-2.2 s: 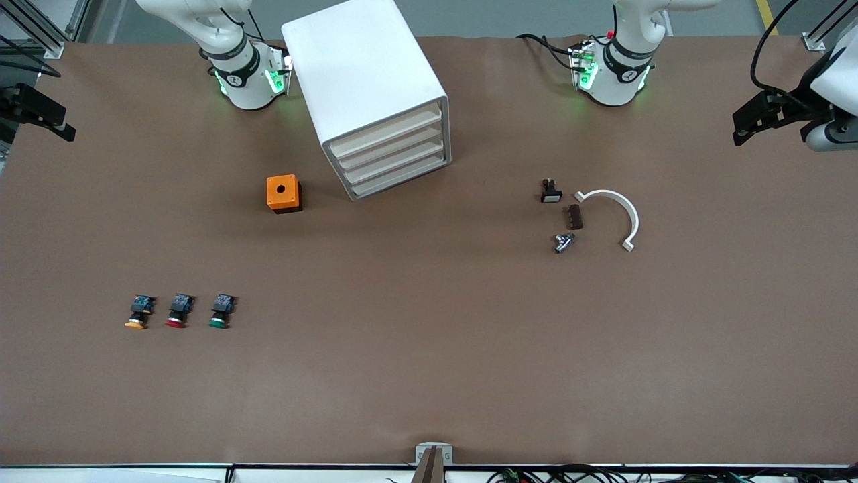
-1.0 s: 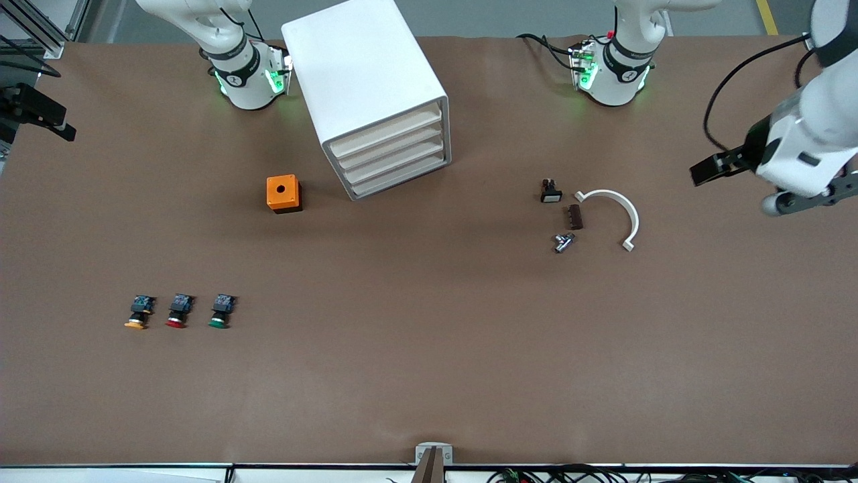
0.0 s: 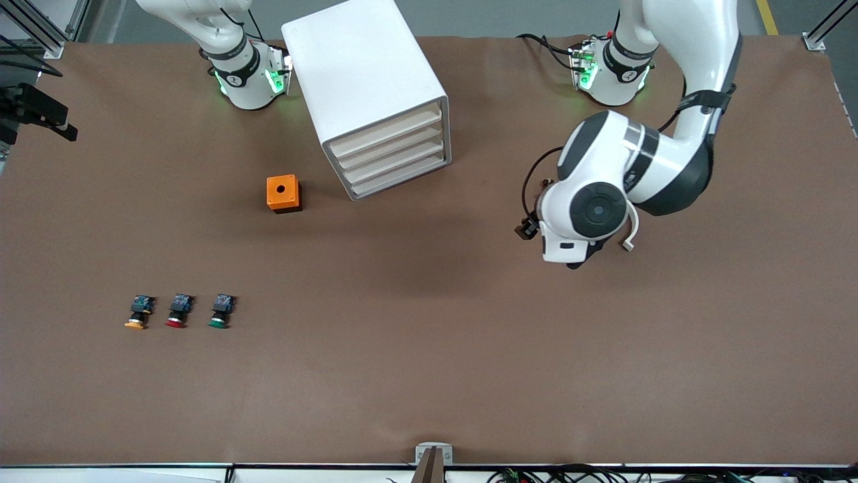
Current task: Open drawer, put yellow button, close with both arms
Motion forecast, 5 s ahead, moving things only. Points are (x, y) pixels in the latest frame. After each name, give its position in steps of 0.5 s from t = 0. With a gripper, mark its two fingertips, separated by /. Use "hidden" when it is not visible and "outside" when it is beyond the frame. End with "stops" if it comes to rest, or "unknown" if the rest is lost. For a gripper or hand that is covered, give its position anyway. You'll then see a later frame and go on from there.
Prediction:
yellow push button: (139, 313) (139, 313) (139, 313) (139, 313) (139, 313) (139, 313) (139, 313) (139, 313) (137, 304) (135, 296) (218, 241)
white drawer: (367, 85) (367, 85) (367, 85) (367, 85) (367, 85) (367, 85) (374, 101) (392, 138) stops
robot's left gripper: (526, 221)/(556, 191) (491, 208)/(506, 170) (450, 188)/(455, 151) (421, 169)/(415, 141) (402, 151)/(398, 131) (396, 138)/(393, 127) (400, 144)/(399, 140) (423, 181)/(422, 177) (441, 210)/(437, 185) (500, 259)/(499, 224) (552, 282)/(557, 243)
robot's right gripper: (17, 139)/(74, 136) (14, 141)/(71, 137) (38, 170)/(90, 168) (52, 241)/(96, 244) (76, 288)/(114, 295) (107, 310)/(142, 317) (119, 306)/(153, 310) (122, 303)/(154, 306) (135, 305)/(149, 306) (135, 286)/(150, 288) (180, 210)/(196, 218)

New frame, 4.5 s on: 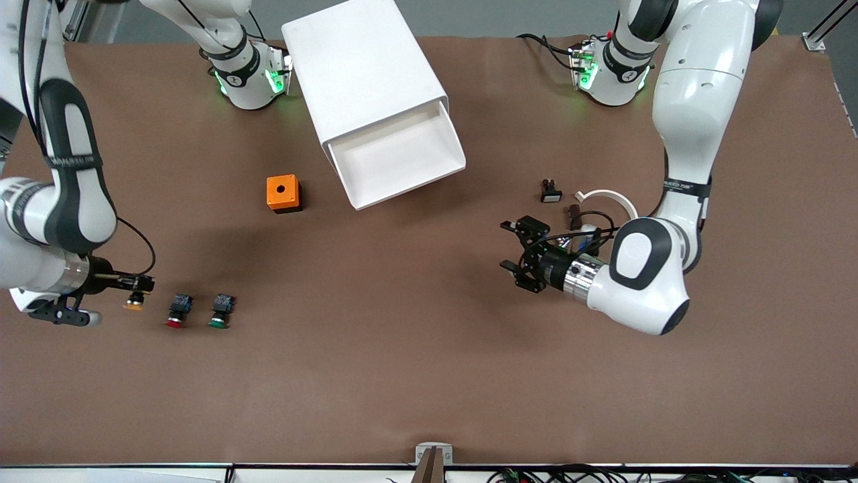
yellow push button: (135, 295) (222, 238) (309, 182) (343, 174) (377, 167) (394, 164) (396, 165) (395, 164) (386, 147) hidden hidden
white drawer: (391, 141) (391, 141) (391, 141) (391, 141) (391, 141) (391, 141) (391, 141) (390, 139) (382, 120) (372, 98) (367, 85)
robot's left gripper: (502, 261)/(502, 225) (553, 282)/(558, 244) (550, 279)/(564, 242) (549, 272)/(580, 247) (538, 264)/(576, 250) (498, 255)/(537, 244) (455, 240)/(492, 225) (412, 208)/(448, 190) (392, 183)/(427, 167) (380, 160)/(413, 143) (380, 154)/(411, 134)
robot's right gripper: (135, 284)/(150, 286) (186, 206)/(201, 215) (320, 164)/(332, 176) (372, 156)/(382, 169) (397, 146)/(406, 159) (398, 145)/(416, 170) (363, 168)/(394, 193) (218, 200)/(262, 213) (105, 203)/(152, 205) (45, 182)/(94, 187) (18, 175)/(72, 182)

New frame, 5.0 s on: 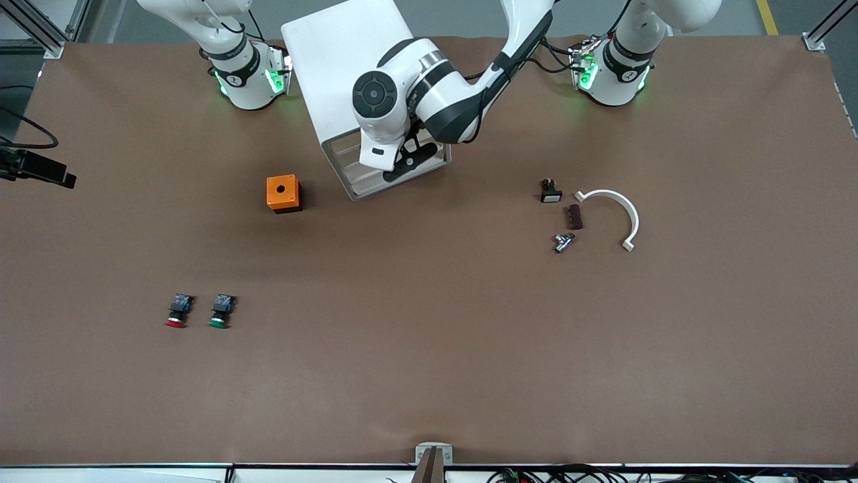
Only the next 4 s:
robot's left gripper: (379, 154)/(411, 134) (415, 195)/(446, 172) (477, 245)/(509, 218) (574, 272)/(614, 247) (670, 252)/(718, 229) (747, 197)/(801, 188) (715, 140)/(771, 136) (714, 130)/(771, 126) (718, 130)/(775, 126)
robot's right gripper: (18, 175)/(72, 182) (28, 171)/(84, 176) (17, 144)/(73, 148) (30, 136)/(86, 139) (36, 140)/(93, 139) (32, 139)/(89, 137) (23, 136)/(82, 134) stops

